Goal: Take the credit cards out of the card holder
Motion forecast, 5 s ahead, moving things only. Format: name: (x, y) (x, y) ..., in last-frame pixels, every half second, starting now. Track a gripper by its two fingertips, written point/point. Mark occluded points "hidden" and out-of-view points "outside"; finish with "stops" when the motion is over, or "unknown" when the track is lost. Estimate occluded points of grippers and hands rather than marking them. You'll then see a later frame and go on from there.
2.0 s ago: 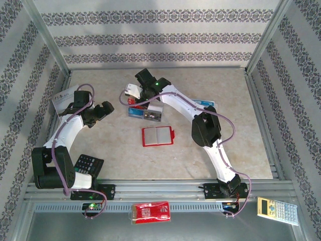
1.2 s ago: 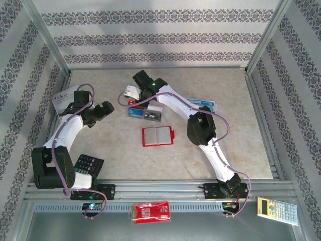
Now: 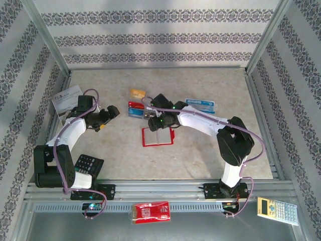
robot's left gripper: (107, 123)/(119, 114) (111, 124)/(122, 115) (122, 128)/(131, 121) (143, 136)/(147, 133) (148, 135)/(151, 133) (147, 133)/(149, 132) (149, 136)/(152, 133) (152, 134)/(155, 133) (162, 133)/(165, 131) (165, 134)/(170, 130) (151, 131)/(155, 128)
robot's right gripper: (151, 127)/(161, 123) (147, 138)/(159, 136) (153, 137)/(161, 136) (155, 136)/(161, 136) (155, 136)/(161, 136) (155, 136)/(160, 135) (156, 136)/(161, 135) (159, 133)/(165, 133) (171, 125)/(180, 127) (173, 122)/(181, 123) (160, 126)/(164, 127)

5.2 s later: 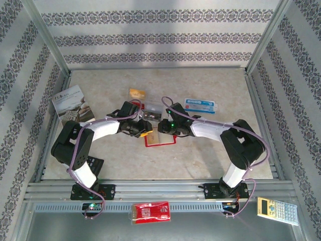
robot's right gripper: (157, 129)/(161, 130) (156, 132)/(159, 132) (157, 131)/(159, 131) (156, 132)/(158, 133) (156, 134)/(158, 134) (155, 134)/(157, 135) (155, 135)/(157, 135) (154, 135)/(156, 135) (156, 135)/(156, 135) (157, 133)/(157, 133) (157, 136)/(157, 136)

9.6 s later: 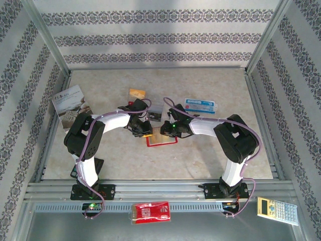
gold credit card: (156, 136) (156, 136) (156, 136) (161, 133) (165, 127) (159, 119) (157, 115) (154, 110) (151, 100) (145, 89) (139, 87)
robot's left gripper: (150, 136)/(153, 135) (150, 136)/(153, 135) (150, 136)/(153, 135) (150, 136)/(154, 135) (142, 129)/(151, 125) (151, 121)/(157, 116) (156, 115)/(156, 115) (152, 109)/(152, 109) (132, 110)/(137, 104) (107, 113)/(121, 105) (105, 115)/(120, 108)
robot's right gripper: (159, 133)/(161, 134) (159, 134)/(161, 134) (158, 134)/(159, 134) (165, 132)/(165, 132) (170, 123)/(170, 123) (161, 117)/(161, 117) (160, 114)/(161, 114) (154, 115)/(155, 116) (152, 106)/(153, 106) (148, 91)/(148, 91) (141, 89)/(141, 89)

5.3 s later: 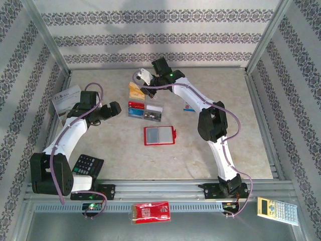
robot's left gripper: (105, 115)/(120, 109) (105, 116)/(120, 110) (105, 117)/(120, 110) (106, 117)/(120, 110) (109, 118)/(122, 111) (111, 121)/(124, 113) (114, 121)/(125, 113) (127, 127)/(135, 122) (146, 134)/(150, 132) (151, 135)/(154, 133) (153, 135)/(156, 133)
robot's right gripper: (139, 90)/(139, 90) (141, 92)/(141, 92) (140, 92)/(141, 90) (141, 90)/(143, 87) (152, 106)/(160, 103) (148, 134)/(159, 133) (151, 135)/(161, 134) (155, 135)/(162, 134) (157, 134)/(162, 134) stops

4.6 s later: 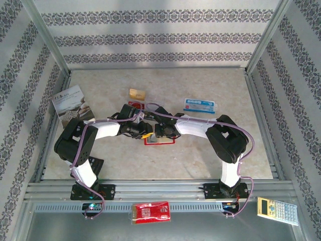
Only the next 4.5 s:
robot's left gripper: (152, 135)/(155, 133) (153, 135)/(156, 133) (158, 135)/(161, 132) (168, 132)/(171, 130) (165, 129)/(169, 126) (146, 134)/(154, 132) (151, 134)/(158, 134) (152, 136)/(156, 136) stops
robot's right gripper: (157, 134)/(162, 134) (161, 132)/(166, 132) (168, 125)/(173, 127) (175, 123)/(181, 125) (173, 122)/(180, 124) (165, 124)/(171, 126) (167, 121)/(172, 123) (167, 123)/(170, 124) (165, 126)/(167, 127) (162, 135)/(163, 135)

